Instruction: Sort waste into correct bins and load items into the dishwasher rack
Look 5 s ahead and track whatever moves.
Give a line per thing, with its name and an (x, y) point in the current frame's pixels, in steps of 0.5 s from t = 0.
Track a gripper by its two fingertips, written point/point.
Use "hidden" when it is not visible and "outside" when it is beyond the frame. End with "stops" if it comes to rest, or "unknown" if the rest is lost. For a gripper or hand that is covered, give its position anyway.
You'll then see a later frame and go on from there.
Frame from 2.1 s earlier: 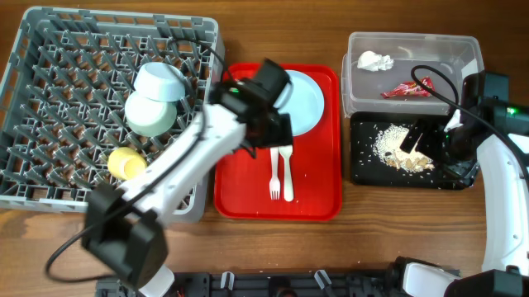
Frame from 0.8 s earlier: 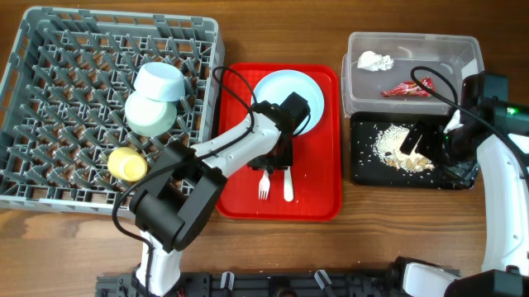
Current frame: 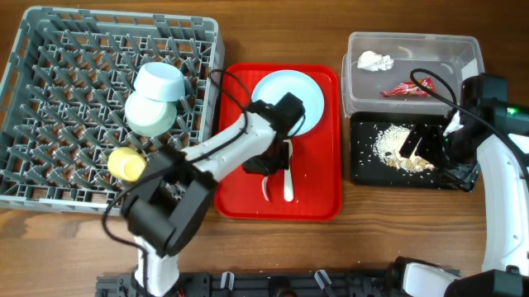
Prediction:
white plastic fork: (267, 170) (197, 124) (191, 120) (192, 120) (192, 120) (192, 120) (192, 120) (192, 120) hidden (192, 120) (192, 120)
white plastic spoon: (287, 168) (287, 168) (287, 168) (287, 168) (280, 164) (247, 141) (228, 123) (262, 125) stops
robot's left gripper: (268, 172)/(269, 172) (200, 120)/(200, 120) (183, 116)/(209, 118) (259, 140)/(291, 140) (278, 162)/(287, 163) (279, 160)/(280, 160) (188, 108)/(188, 108) (200, 114)/(213, 111) (238, 110)/(255, 104) (236, 105)/(252, 97) (240, 118)/(257, 111)

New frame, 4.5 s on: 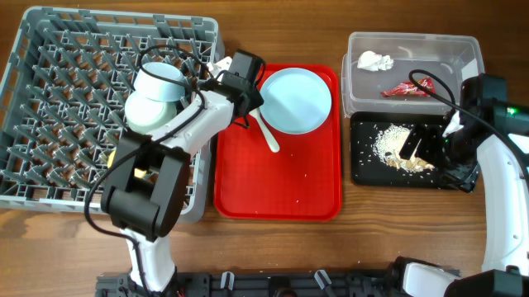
white plastic spoon: (262, 125) (263, 126) (262, 126) (252, 133) (203, 130) (194, 133) (196, 138) stops
light blue plate: (294, 101) (297, 101) (298, 101) (298, 101) (298, 101) (298, 101) (298, 101) (279, 89) (246, 68) (224, 71) (208, 89)
robot's left gripper: (236, 105)/(252, 97) (240, 118)/(257, 111) (244, 114)/(257, 108) (247, 119)/(247, 119) (197, 97)/(197, 97) (194, 109)/(203, 112) (292, 95)/(315, 112) (303, 138)/(307, 142) (307, 116)/(307, 116) (206, 61)/(206, 61) (182, 81)/(209, 70)

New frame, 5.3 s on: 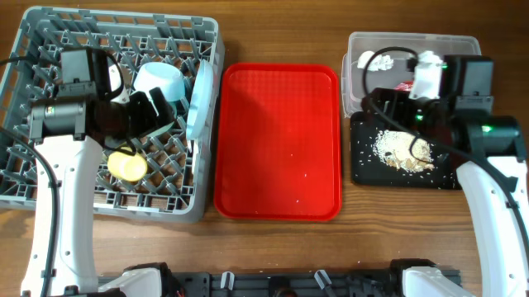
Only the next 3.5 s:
robot's left gripper: (134, 131)/(173, 111) (131, 176)/(176, 165) (128, 179)/(173, 169) (128, 180)/(173, 170) (128, 180)/(173, 170) (122, 182)/(167, 171) (147, 157)/(188, 157) (149, 157)/(189, 158)
robot's right gripper: (364, 102)/(405, 107) (396, 179)/(447, 180) (404, 186)/(458, 187) (388, 144)/(437, 140) (369, 153)/(413, 149) stops

